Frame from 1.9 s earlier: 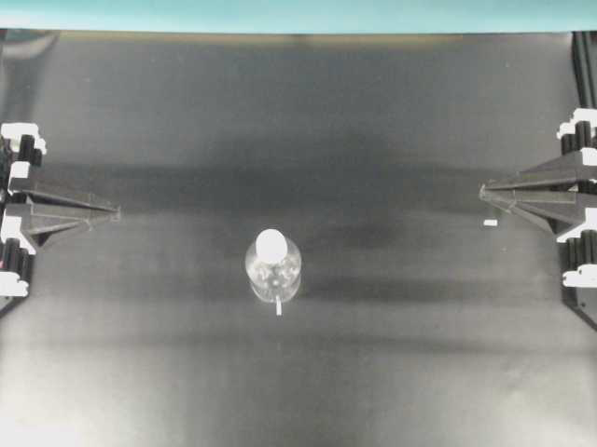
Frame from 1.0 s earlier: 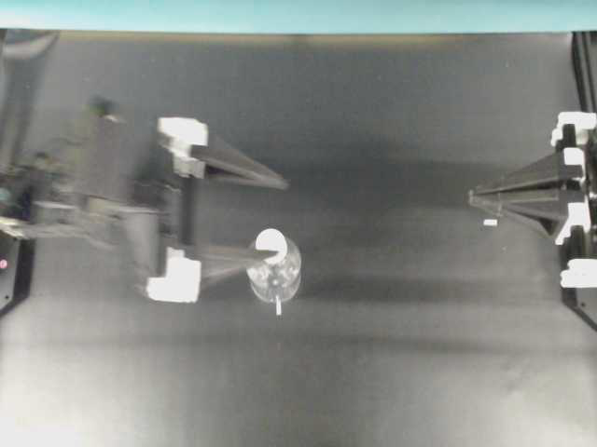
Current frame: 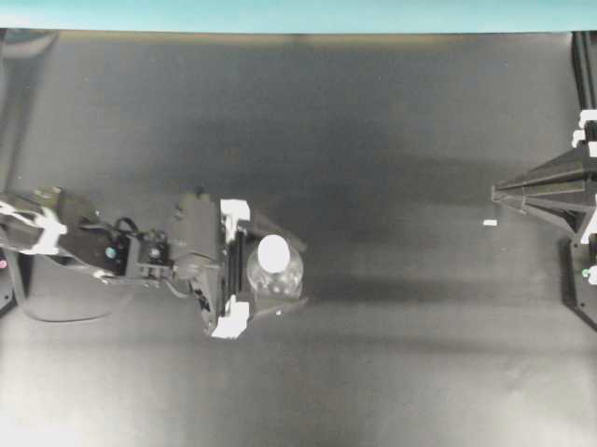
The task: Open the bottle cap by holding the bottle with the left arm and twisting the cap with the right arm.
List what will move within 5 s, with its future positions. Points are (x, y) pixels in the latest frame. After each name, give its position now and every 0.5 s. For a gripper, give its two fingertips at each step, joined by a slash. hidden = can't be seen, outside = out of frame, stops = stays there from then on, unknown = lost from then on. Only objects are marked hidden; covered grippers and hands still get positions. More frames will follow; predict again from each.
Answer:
robot's left gripper: (317, 245)/(312, 309) (312, 252)/(310, 311) (306, 257)/(304, 314) (305, 265)/(303, 311) stops
robot's right gripper: (502, 197)/(502, 189) (498, 208)/(498, 201) (496, 217)/(495, 203) (422, 260)/(432, 215) (293, 255)/(336, 219) (254, 274)/(303, 233) (260, 266)/(305, 228) (271, 263)/(294, 238) (290, 267)/(288, 233) (293, 263)/(271, 234) (279, 251)/(275, 244)

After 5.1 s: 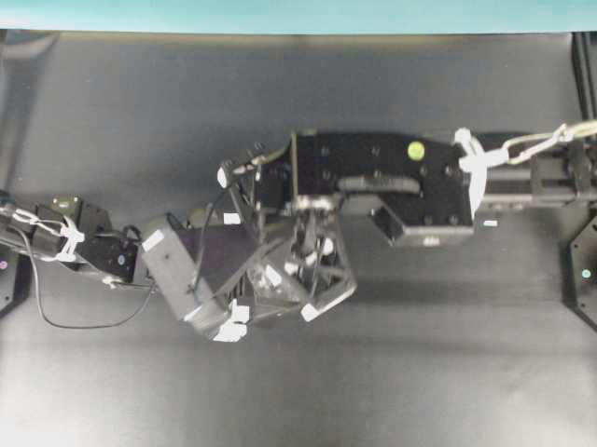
robot's right gripper: (279, 253)/(274, 245) (288, 295)/(273, 224) (260, 253)/(308, 201) (257, 263)/(309, 219) (265, 261)/(294, 236) (271, 263)/(294, 237) (283, 269)/(279, 234) (294, 264)/(274, 234) (300, 259)/(270, 239) (301, 259)/(271, 239) (298, 263)/(265, 236)

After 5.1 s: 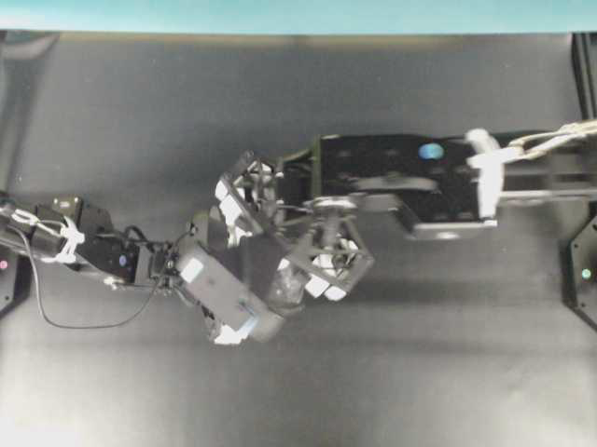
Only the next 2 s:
robot's right gripper: (299, 266)/(260, 231) (295, 270)/(255, 216) (304, 283)/(283, 212) (343, 287)/(341, 212) (381, 285)/(377, 212)

